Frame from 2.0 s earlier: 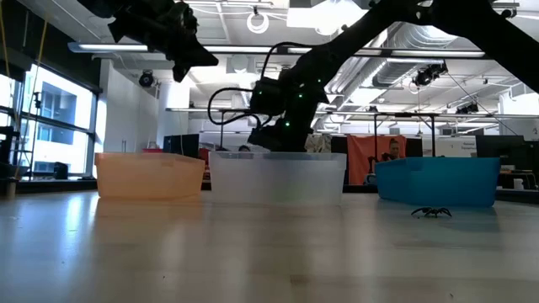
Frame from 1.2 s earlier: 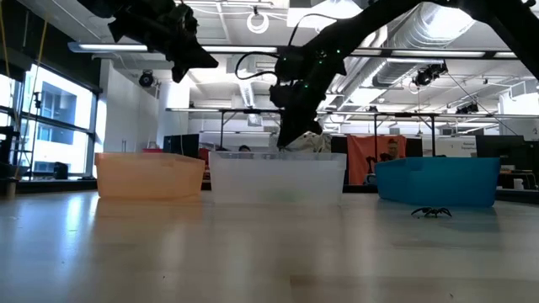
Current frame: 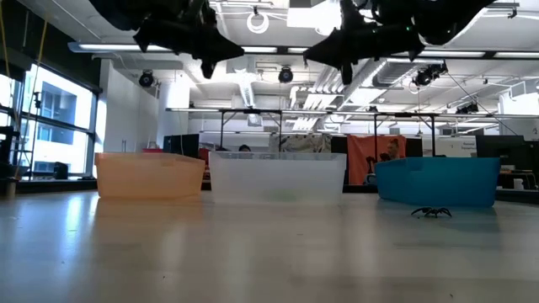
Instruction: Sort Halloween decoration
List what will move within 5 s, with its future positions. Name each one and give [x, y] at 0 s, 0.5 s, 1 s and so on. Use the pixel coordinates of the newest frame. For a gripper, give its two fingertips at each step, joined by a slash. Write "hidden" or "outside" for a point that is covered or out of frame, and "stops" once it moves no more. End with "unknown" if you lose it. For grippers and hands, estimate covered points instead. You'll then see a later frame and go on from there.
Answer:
robot's left gripper: [244, 53]/[244, 53] [246, 55]/[246, 55] [247, 52]/[247, 52] [247, 52]/[247, 52] [247, 52]/[247, 52] [245, 57]/[245, 57] [249, 52]/[249, 52] [236, 26]/[236, 26] [222, 34]/[222, 34] [180, 33]/[180, 33] [125, 40]/[119, 33]
robot's right gripper: [303, 56]/[303, 56] [311, 74]/[311, 74] [399, 144]/[399, 144] [407, 173]/[407, 173] [403, 178]/[410, 180] [366, 129]/[378, 137] [322, 41]/[324, 54] [303, 28]/[303, 30] [304, 34]/[304, 34] [305, 39]/[305, 39] [314, 56]/[314, 56]

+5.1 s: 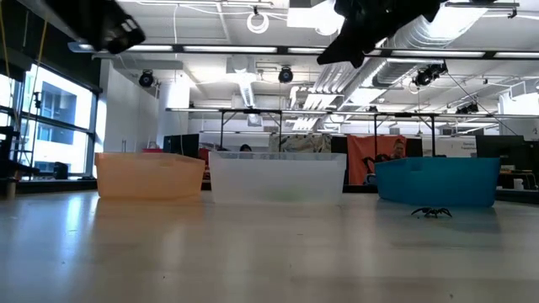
robot's left gripper: [96, 50]/[83, 39] outside outside outside outside [160, 32]/[160, 32] [187, 15]/[187, 15] [174, 78]/[174, 78] [169, 157]/[169, 157] [161, 190]/[161, 190] [158, 191]/[162, 191]
robot's right gripper: [318, 61]/[318, 61] [322, 65]/[322, 65] [323, 66]/[323, 66] [325, 68]/[325, 69] [325, 68]/[325, 68] [326, 69]/[325, 69] [324, 67]/[324, 67] [324, 68]/[324, 68] [316, 83]/[316, 83] stops

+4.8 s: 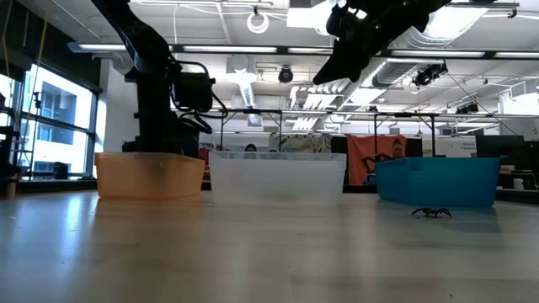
robot's left gripper: [160, 191]/[161, 191] [167, 178]/[174, 179] [177, 136]/[186, 131] [217, 19]/[216, 1] [216, 23]/[217, 6] stops
robot's right gripper: [315, 83]/[315, 83] [315, 83]/[315, 83] [315, 82]/[315, 82] [335, 64]/[335, 64] [498, 26]/[498, 26] outside outside outside outside outside outside

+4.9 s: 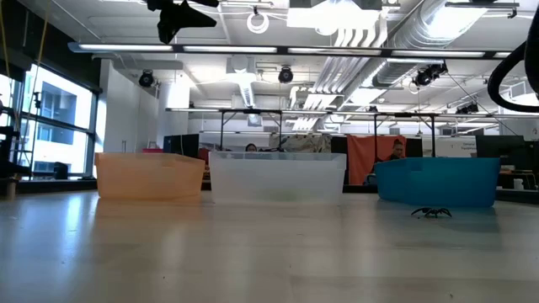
robot's left gripper: [216, 24]/[217, 7] [216, 24]/[217, 8] [216, 24]/[217, 8] [216, 25]/[217, 10] [216, 26]/[218, 11] [216, 26]/[218, 11] [216, 26]/[218, 11] [216, 27]/[218, 12] [222, 6]/outside [220, 15]/outside [218, 7]/outside
robot's right gripper: outside outside outside outside outside outside outside outside outside [429, 58]/[429, 58] [294, 51]/[294, 51]

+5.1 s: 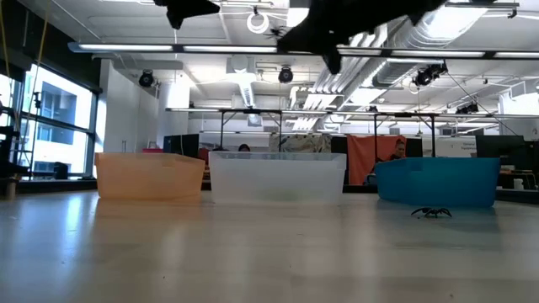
small black toy spider: [276, 34] [255, 41] [247, 44] [248, 44] [248, 45] [201, 82] [162, 130] hidden hidden hidden hidden
robot's left gripper: [219, 10]/outside [239, 32]/[237, 25] [246, 52]/[245, 48] [250, 49]/[251, 46] [251, 47]/[251, 47] [229, 62]/[229, 62] [156, 142]/[156, 142] [149, 173]/[149, 173] [147, 193]/[146, 193] [159, 175]/[154, 173] [189, 108]/[191, 95]
robot's right gripper: [282, 48]/[282, 48] [251, 58]/[251, 58] [251, 56]/[251, 56] [251, 55]/[251, 55] [251, 56]/[251, 56] [264, 61]/[267, 68] [289, 73]/[300, 84] [287, 75]/[298, 86] [286, 74]/[298, 85] [285, 73]/[297, 84] [333, 80]/[341, 92]

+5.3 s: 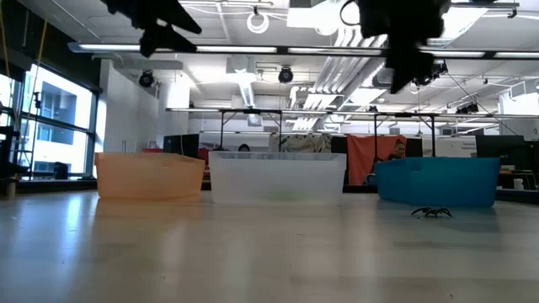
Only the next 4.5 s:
large black toy spider: [431, 212] [431, 212] [431, 212] [432, 211] [432, 210] [432, 178] [417, 153] [399, 135] [385, 118] [354, 79]
robot's left gripper: [197, 51]/[200, 35] [186, 38]/[193, 26] [187, 37]/[193, 25] [187, 37]/[193, 24] [187, 37]/[194, 24] [187, 36]/[194, 23] [188, 34]/[195, 21] [187, 34]/[195, 22] [187, 34]/[195, 22] [191, 20]/[196, 6]
robot's right gripper: [387, 69]/[390, 92] [452, 156]/[466, 167] [445, 207]/[462, 211] [435, 222]/[447, 221] [448, 216]/[448, 216] [447, 182]/[447, 182] [430, 159]/[430, 159] [407, 139]/[407, 139] [399, 131]/[399, 131] [364, 95]/[364, 95]

